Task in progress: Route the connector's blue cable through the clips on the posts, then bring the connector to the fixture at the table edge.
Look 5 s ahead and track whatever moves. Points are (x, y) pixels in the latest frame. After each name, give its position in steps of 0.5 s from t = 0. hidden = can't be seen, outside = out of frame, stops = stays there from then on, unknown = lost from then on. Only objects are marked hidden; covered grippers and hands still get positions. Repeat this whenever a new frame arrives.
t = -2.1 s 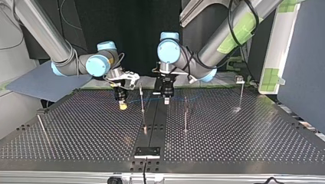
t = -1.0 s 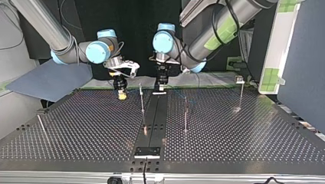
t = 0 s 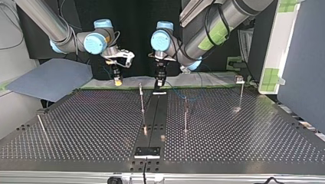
thin blue cable: (174, 89) (173, 89) (172, 88) (172, 88) (171, 88) (171, 90) (170, 92) (170, 93) (170, 95) (170, 97) (170, 98)
small cable connector: (119, 82) (116, 84) (114, 85) (110, 86) (110, 87) (108, 89) (107, 91) (106, 91) (105, 93) (104, 94) (102, 95)
robot's left gripper: (160, 85) (161, 86) (160, 86) (159, 86) (159, 88) (159, 88) (157, 91) (159, 93) (159, 94) (159, 98) (160, 101)
robot's right gripper: (119, 81) (118, 82) (114, 84) (110, 86) (111, 85) (108, 88) (108, 90) (108, 90) (106, 91) (105, 93) (103, 94)

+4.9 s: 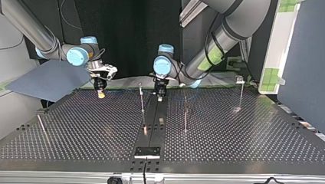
robot's left gripper: (160, 100) (160, 101) (155, 98) (156, 95) (152, 90) (148, 81) (148, 66) (149, 68) (153, 70) stops

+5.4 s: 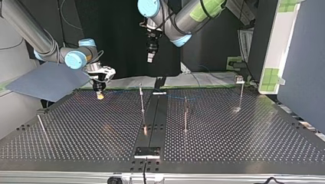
thin blue cable: (168, 96) (167, 95) (165, 94) (164, 94) (161, 94) (156, 93) (150, 91) stops
small cable connector: (101, 96) (97, 99) (92, 102) (86, 104) (79, 105) (56, 106) (32, 105) (28, 101) (31, 102) (36, 105) (38, 106)
robot's left gripper: (151, 59) (156, 47) (163, 40) (165, 34) (170, 27) (178, 20) (180, 20) stops
robot's right gripper: (103, 95) (92, 100) (90, 103) (90, 102) (84, 104) (60, 106) (33, 104) (29, 101) (33, 102) (40, 104) (39, 105)

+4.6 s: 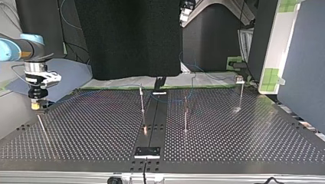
small cable connector: (37, 105) (38, 106) (38, 107) (39, 108) (40, 108) stops
robot's left gripper: (184, 19) (183, 19) (185, 21) (186, 21) (186, 21) (185, 21) (186, 21) (184, 22) (171, 25) (164, 29) (165, 27)

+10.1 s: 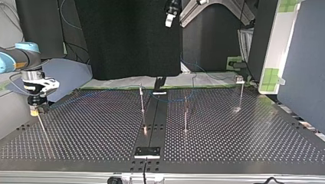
robot's left gripper: (168, 24) (169, 24) (169, 23) (171, 22) (171, 22) (172, 23) (174, 26) (177, 30) (185, 33) (187, 37) (187, 39)
robot's right gripper: (39, 110) (37, 110) (34, 108) (29, 104) (22, 102) (39, 100) (56, 97) (72, 89) (91, 76) (110, 67) (120, 65)

